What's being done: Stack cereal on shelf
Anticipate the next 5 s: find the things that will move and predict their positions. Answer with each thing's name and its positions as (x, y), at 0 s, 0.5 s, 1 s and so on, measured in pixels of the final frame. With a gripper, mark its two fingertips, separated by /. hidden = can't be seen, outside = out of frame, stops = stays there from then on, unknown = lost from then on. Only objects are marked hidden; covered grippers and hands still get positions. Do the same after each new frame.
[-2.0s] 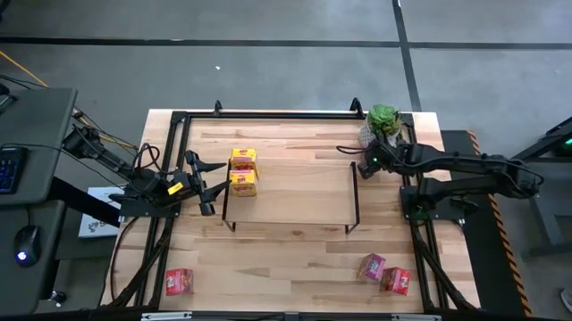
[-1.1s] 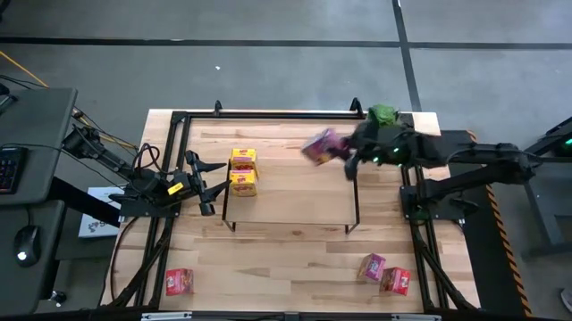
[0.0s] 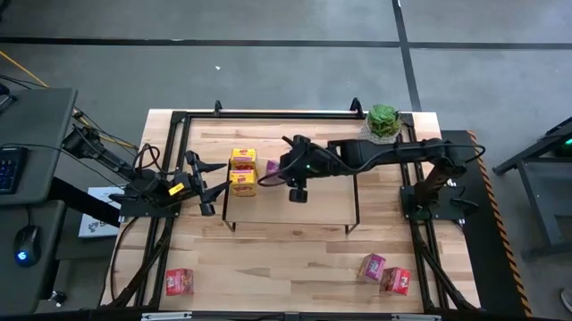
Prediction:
robot's right gripper: (279, 175)/(280, 166) (279, 172)/(280, 158) (269, 169)/(270, 154) (298, 171)/(298, 158) (302, 164)/(303, 163) (295, 169)/(295, 169) (289, 167)/(289, 167) (288, 158)/(288, 158) (310, 167)/(310, 167) (338, 196)/(340, 187) (388, 229)/(401, 223)

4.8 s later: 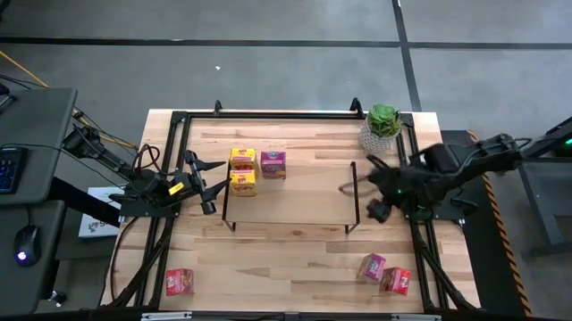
robot's right gripper: (369, 218)/(378, 209) (388, 240)/(404, 239) (370, 263)/(386, 262) (369, 263)/(385, 263) (366, 264)/(381, 262) (366, 266)/(381, 263) (366, 268)/(383, 266) (365, 265)/(383, 264) stops

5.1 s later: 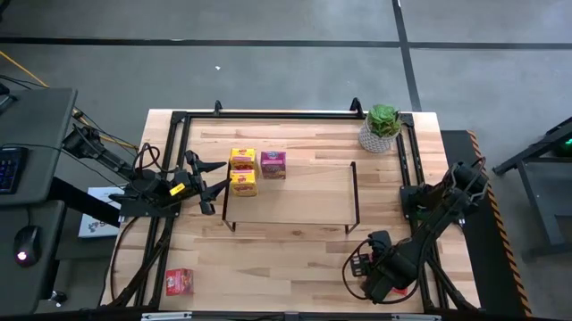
purple cereal box: hidden hidden hidden (282, 196) (280, 193) (279, 190) (276, 188) stops
robot's right gripper: (368, 263)/(383, 261) (357, 275)/(366, 271) (299, 254)/(301, 244) (289, 196)/(292, 184) (287, 191)/(287, 180) (286, 192)/(286, 181) stops

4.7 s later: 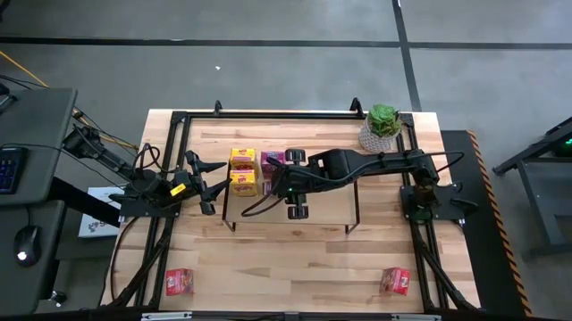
robot's right gripper: (282, 192)/(282, 181) (282, 194)/(282, 178) (278, 190)/(277, 173) (277, 189)/(276, 171) (294, 205)/(294, 186) (309, 205)/(311, 186) (326, 201)/(327, 190) (297, 206)/(297, 205) (286, 202)/(286, 202) (284, 198)/(284, 198) (284, 192)/(284, 192)

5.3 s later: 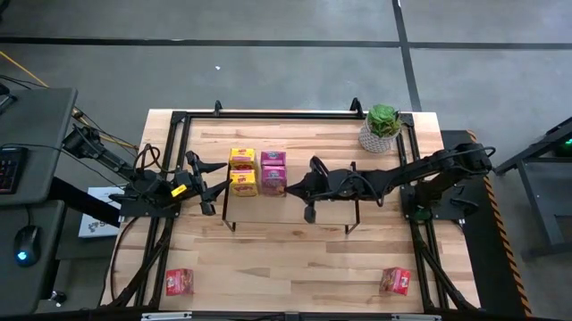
robot's right gripper: (284, 190)/(284, 190) (286, 193)/(286, 193) (291, 192)/(291, 192) (288, 189)/(288, 189) (288, 190)/(288, 190) (312, 182)/(312, 182) (329, 188)/(329, 188) (308, 182)/(308, 182) (320, 187)/(325, 176) (363, 225)/(373, 218) (404, 264)/(421, 261)

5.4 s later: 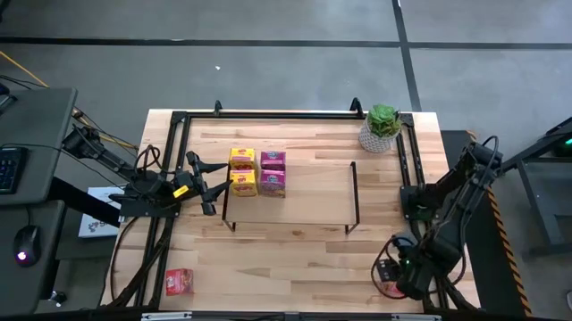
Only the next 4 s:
robot's right gripper: (392, 275)/(409, 272) (401, 283)/(419, 281) (393, 280)/(411, 278) (393, 280)/(411, 278) (396, 280)/(414, 277) (388, 275)/(404, 268) (387, 283)/(401, 273) (396, 278)/(413, 272) (394, 284)/(410, 276)

